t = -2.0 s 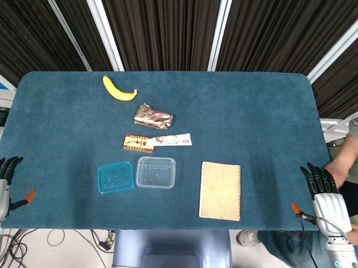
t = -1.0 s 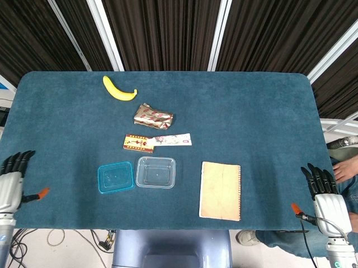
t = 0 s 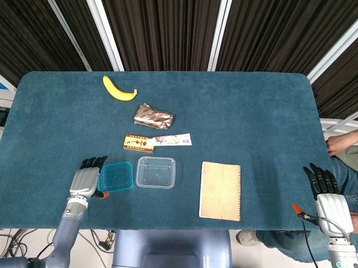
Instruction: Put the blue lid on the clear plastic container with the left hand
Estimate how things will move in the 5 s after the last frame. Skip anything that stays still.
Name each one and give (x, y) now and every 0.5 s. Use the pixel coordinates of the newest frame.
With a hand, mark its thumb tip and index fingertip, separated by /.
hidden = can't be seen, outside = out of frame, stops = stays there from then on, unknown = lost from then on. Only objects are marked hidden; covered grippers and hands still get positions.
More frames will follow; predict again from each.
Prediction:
blue plastic lid: (116, 177) (116, 177) (116, 177) (116, 177) (116, 177) (116, 177) (117, 176) (117, 172) (124, 164) (149, 169) (156, 172)
left robot hand: (109, 193)/(107, 156) (111, 192)/(110, 156) (116, 194)/(116, 159) (116, 194)/(117, 159) (116, 194)/(117, 158) (117, 193)/(118, 157) (117, 192)/(118, 156) (116, 189)/(117, 152) (121, 182)/(125, 143) (143, 186)/(152, 147) (151, 189)/(159, 151)

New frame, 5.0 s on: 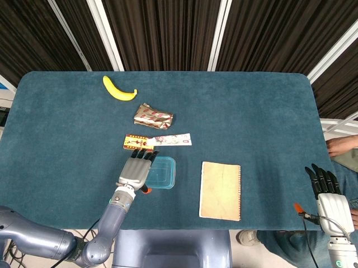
left robot hand: (151, 189)/(159, 151) (150, 188)/(158, 150) (152, 189)/(160, 151) (152, 189)/(161, 152) (151, 189)/(160, 152) (151, 188)/(160, 151) (153, 189)/(163, 152) (153, 188)/(162, 151) (153, 188)/(162, 151) (151, 188)/(162, 152) (153, 190)/(166, 154)

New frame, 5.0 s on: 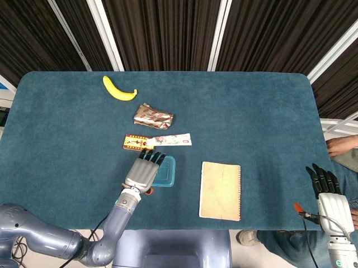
left robot hand: (153, 190)/(166, 154) (155, 168)/(160, 157) (156, 159)/(157, 157) (161, 159)/(163, 157) (169, 161)/(171, 157) (171, 162)/(173, 157) (170, 162)/(173, 157) (169, 162)/(172, 157) (170, 162)/(173, 157) (171, 162)/(174, 157) (173, 162)/(176, 156)
person's right hand: (329, 156)/(324, 151) (329, 156)/(324, 151) (329, 156)/(324, 151) (329, 156)/(324, 151) (329, 156)/(324, 151) (330, 157)/(325, 152) (336, 190)/(328, 184) stops

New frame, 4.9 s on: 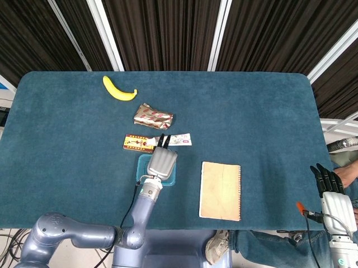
left robot hand: (172, 162)/(175, 156) (175, 161)/(181, 154) (171, 166)/(177, 165) (168, 171)/(173, 172) (168, 172)/(173, 174) (170, 174)/(175, 176) (171, 175)/(176, 177) (171, 177)/(176, 179) (170, 176)/(174, 178) (156, 165)/(161, 160) (105, 162)/(108, 134)

